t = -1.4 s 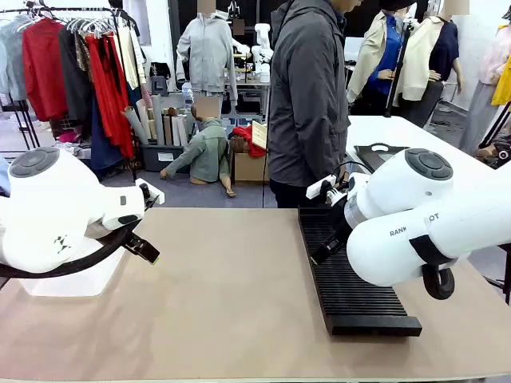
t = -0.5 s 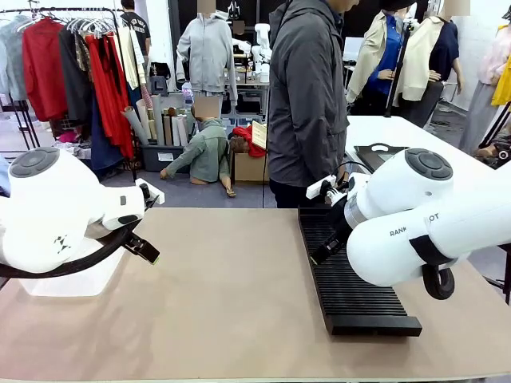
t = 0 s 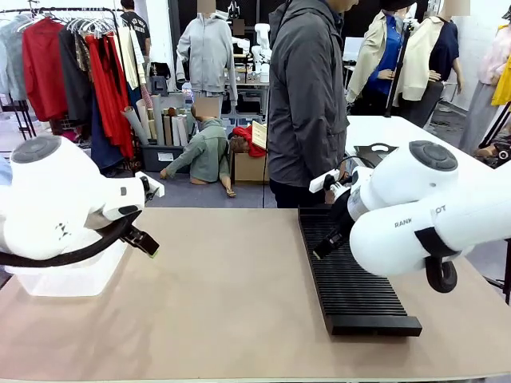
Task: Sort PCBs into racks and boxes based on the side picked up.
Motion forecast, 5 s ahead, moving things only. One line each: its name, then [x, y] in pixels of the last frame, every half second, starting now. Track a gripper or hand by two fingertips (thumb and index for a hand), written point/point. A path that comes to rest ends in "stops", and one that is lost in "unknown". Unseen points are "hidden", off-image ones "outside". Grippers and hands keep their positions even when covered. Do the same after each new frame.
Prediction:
black tray: [397, 162] [397, 162] [397, 162] [384, 160] [363, 157] [342, 161] [262, 180] [250, 184] [239, 188] [228, 192] [228, 194]
green circuit board: hidden hidden hidden hidden [363, 164] [323, 167] [236, 184] [228, 185] [220, 186] [212, 188] [216, 175]
green circuit board: hidden hidden hidden hidden [365, 153] [347, 159] [281, 181] [270, 185] [259, 190] [248, 194] [249, 195]
hand on the left: outside outside [412, 179]/[407, 187] [390, 174]/[386, 182] [354, 167]/[351, 173] [297, 166]/[291, 173] [203, 172]/[200, 183] [206, 176]/[199, 184] [209, 180]/[198, 184] [212, 184]/[197, 185] [215, 169]/[220, 167]
hand on the right: outside outside outside outside [354, 138]/[361, 139] [354, 144]/[361, 147] [307, 168]/[315, 177] [298, 172]/[305, 181] [289, 176]/[295, 186] [280, 180]/[285, 190] [272, 180]/[284, 191]
robot's left gripper: [165, 259]/[139, 243] [164, 235]/[138, 225] [150, 198]/[128, 205] [127, 165]/[112, 187] [94, 154]/[91, 182] [78, 166]/[81, 193] stops
robot's right gripper: [343, 236]/[318, 253] [349, 217]/[323, 227] [363, 200]/[342, 196] [377, 181]/[373, 162] [401, 184]/[410, 159] [408, 189]/[420, 161] stops

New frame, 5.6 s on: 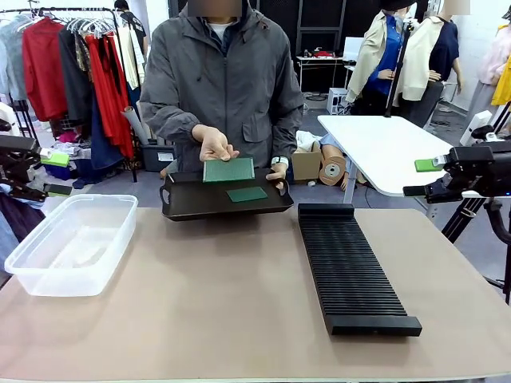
green circuit board: [228, 170] [226, 171] [227, 174] [231, 177] [236, 180] [241, 180] [243, 180] [245, 180] [246, 182] [245, 184] [242, 182]
hand on the left: [228, 159]/[238, 153] [226, 159]/[237, 155] [226, 162]/[237, 157] [230, 165]/[241, 160] [236, 167]/[246, 162] [240, 168]/[250, 163] [242, 168]/[252, 163] [244, 168]/[253, 164] [245, 169]/[254, 164] [244, 171]/[249, 164] [240, 170]/[248, 164]
hand on the right: [267, 177]/[280, 188] [265, 176]/[279, 188] [266, 181]/[280, 191] [271, 183]/[283, 194] [275, 184]/[287, 195] stops
robot's right gripper: [406, 191]/[418, 165] [406, 191]/[418, 165] [375, 193]/[384, 167] [342, 198]/[345, 173] [315, 193]/[318, 170] [294, 194]/[296, 171] [277, 189]/[278, 167] [265, 184]/[266, 162] [259, 188]/[260, 167] [254, 184]/[254, 166] [249, 179]/[249, 170]

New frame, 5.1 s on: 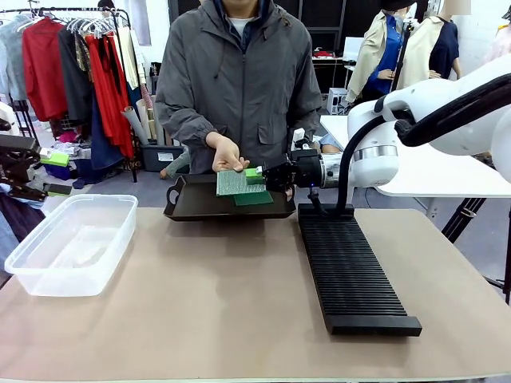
black tray: [230, 197] [230, 197] [230, 197] [230, 197] [229, 197] [226, 197] [221, 195] [217, 194] stops
green circuit board: [241, 182] [240, 180] [240, 180] [240, 180] [240, 180] [240, 180] [240, 180] [240, 180] [241, 180] [248, 178] [279, 172]
green circuit board: [253, 198] [253, 198] [253, 199] [253, 199] [252, 199] [249, 199] [244, 197] [240, 197] stops
hand on the left: [240, 169]/[248, 164] [239, 167]/[247, 161] [240, 168]/[248, 162] [239, 167]/[247, 162] [219, 175]/[225, 175] [184, 190]/[184, 194] [167, 193]/[160, 193] [161, 193]/[152, 193] stops
hand on the right: [276, 184]/[289, 195] [276, 184]/[289, 195] [276, 184]/[289, 195] [276, 184]/[289, 195] [276, 185]/[288, 195] [273, 185]/[285, 195] [268, 183]/[280, 193] [265, 182]/[277, 192] stops
robot's right gripper: [248, 179]/[248, 171] [247, 176]/[247, 176] [247, 177]/[247, 177] [248, 177]/[248, 177] [248, 177]/[248, 177] [248, 177]/[247, 177] [248, 177]/[247, 177] [248, 177]/[247, 177] [248, 177]/[247, 177] [251, 175]/[251, 174] [279, 167]/[279, 166]

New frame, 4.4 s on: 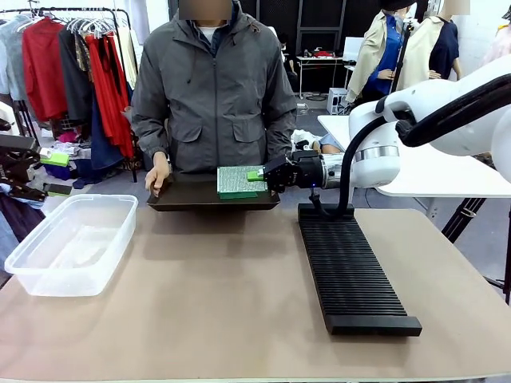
black tray: [213, 191] [215, 192] [218, 192] [222, 192] [228, 191] [224, 192] [220, 195] stops
green circuit board: [242, 179] [272, 173] [303, 167] [325, 179] [344, 195] [340, 209] [340, 213] [341, 214] [341, 216] [340, 219] [339, 222]
green circuit board: [238, 193] [239, 194] [241, 195] [245, 195] [251, 195] [248, 195] [244, 199] stops
hand on the left: [157, 189]/[147, 189] [159, 189]/[149, 189] [161, 189]/[152, 190] [166, 187]/[157, 187] [172, 184]/[164, 184] [168, 184]/[160, 184] [164, 189]/[156, 189] stops
hand on the right: [262, 180]/[274, 190] [263, 180]/[275, 191] [265, 180]/[276, 191] [270, 181]/[281, 193] [276, 182]/[286, 194] [273, 183]/[283, 195] [270, 185]/[280, 197] stops
robot's right gripper: [249, 176]/[249, 176] [271, 168]/[271, 167] [310, 163]/[311, 163] [337, 172]/[337, 172] [351, 194]/[351, 194] [347, 207]/[347, 208] [347, 211]/[347, 212] [347, 213]/[347, 214] [346, 217]/[346, 218] stops

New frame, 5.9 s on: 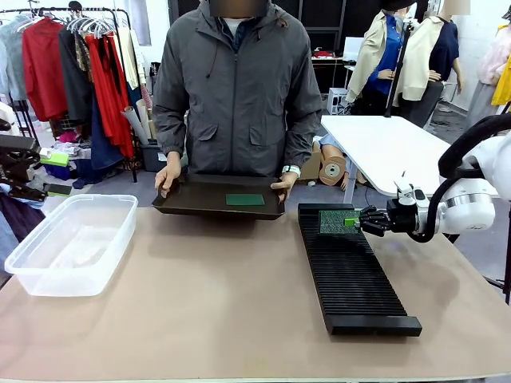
hand on the right: [271, 186]/[282, 199] [271, 187]/[281, 199] [271, 187]/[281, 199] [271, 187]/[281, 199] [271, 187]/[281, 199] [270, 187]/[280, 199] [269, 187]/[279, 199] [269, 188]/[279, 199] [270, 188]/[279, 199] [270, 188]/[280, 199] [271, 181]/[290, 191]

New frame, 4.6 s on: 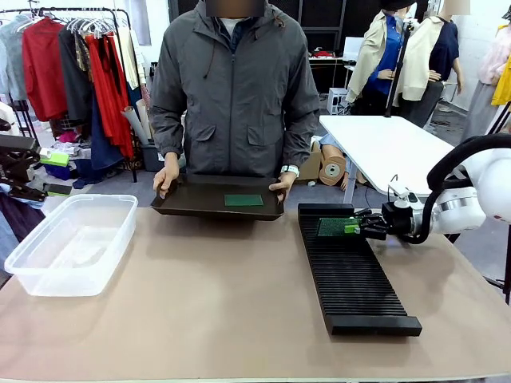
green circuit board: [244, 200] [244, 199] [243, 197] [244, 195] [245, 192] [248, 190] [249, 191] [248, 193] stops
hand on the right: [270, 188]/[280, 199] [271, 179]/[292, 189] [255, 188]/[268, 194] [249, 189]/[254, 190] [248, 185]/[247, 182] [249, 182]/[246, 176] stops
robot's right gripper: [343, 224]/[346, 228] [343, 217]/[350, 228] [345, 213]/[353, 227] [345, 211]/[352, 223] [345, 212]/[352, 225] [345, 212]/[352, 225] [345, 212]/[352, 225] [345, 212]/[352, 225] [345, 212]/[352, 225] [345, 211]/[352, 223] [345, 195]/[354, 206]

